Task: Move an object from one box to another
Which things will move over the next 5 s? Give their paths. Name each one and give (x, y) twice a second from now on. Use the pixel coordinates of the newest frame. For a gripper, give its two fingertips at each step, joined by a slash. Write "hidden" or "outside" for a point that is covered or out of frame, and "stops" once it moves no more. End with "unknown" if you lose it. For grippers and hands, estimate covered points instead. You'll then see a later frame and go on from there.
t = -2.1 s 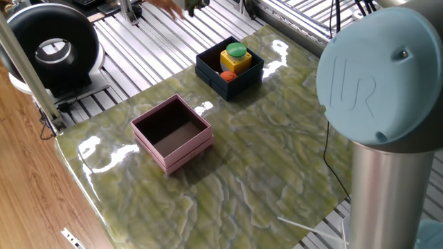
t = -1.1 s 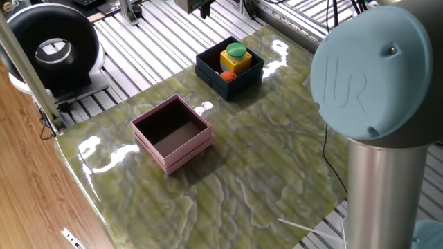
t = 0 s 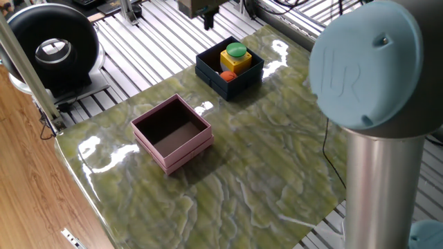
robot gripper: (206, 30)/(211, 28) (222, 32)/(228, 29) (223, 39)/(235, 31) (226, 46)/(240, 36) (226, 50)/(240, 39) (227, 53)/(241, 41) (228, 56)/(243, 43) (232, 57)/(245, 44) (231, 58)/(243, 43) (228, 59)/(242, 43) (227, 60)/(242, 42)

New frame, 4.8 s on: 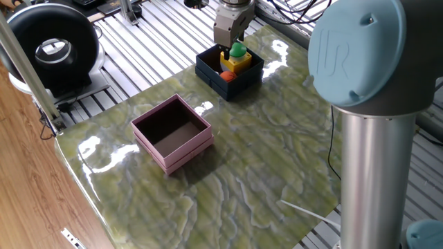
yellow switch box with green button: (236, 60) (236, 60) (236, 60) (236, 60) (236, 60) (236, 60) (235, 60) (236, 60) (235, 57) (232, 53) (227, 47)
robot gripper: (226, 60)/(242, 42) (227, 61)/(242, 42) (227, 62)/(243, 43) (228, 62)/(243, 44) (228, 63)/(244, 45) (229, 62)/(243, 47) (230, 62)/(243, 48) (231, 61)/(244, 48) (230, 58)/(243, 45) (225, 53)/(240, 40) (220, 46)/(235, 33)

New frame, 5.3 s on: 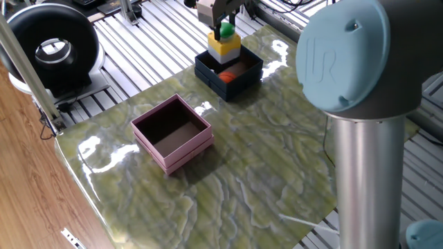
yellow switch box with green button: (224, 44) (215, 43) (205, 47) (199, 57) (196, 65) (199, 64) (192, 71) (181, 82) (168, 100) (165, 110) (163, 120)
robot gripper: (217, 41)/(233, 28) (206, 39)/(223, 26) (196, 43)/(214, 31) (189, 54)/(208, 41) (186, 62)/(204, 49) (192, 63)/(206, 47) (183, 70)/(199, 54) (172, 80)/(189, 65) (157, 98)/(176, 82) (155, 110)/(173, 92) (153, 122)/(169, 102)

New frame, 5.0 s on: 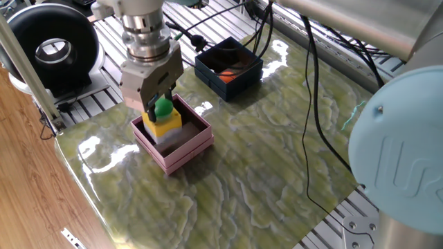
yellow switch box with green button: (163, 120) (160, 122) (156, 124) (155, 124) (155, 125) (154, 125) (153, 126) (155, 131) stops
robot gripper: (153, 122)/(169, 102) (150, 123)/(166, 104) (147, 125)/(162, 105) (147, 126)/(161, 106) (146, 127)/(160, 107) (145, 127)/(159, 107) (143, 128)/(158, 108) (142, 128)/(157, 107) (143, 118)/(157, 99) (150, 101)/(162, 84) (172, 75)/(179, 61)

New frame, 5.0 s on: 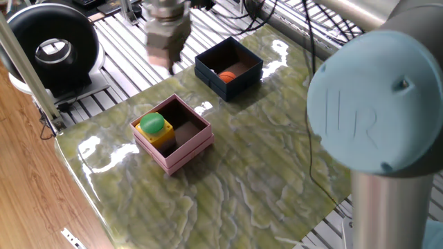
robot gripper: (172, 75)/(179, 61) (196, 63)/(201, 50) (208, 57)/(211, 44) (215, 59)/(218, 45) (219, 64)/(223, 50) (221, 70)/(225, 55) (223, 76)/(227, 60) (224, 81)/(229, 65) (225, 82)/(229, 66) stops

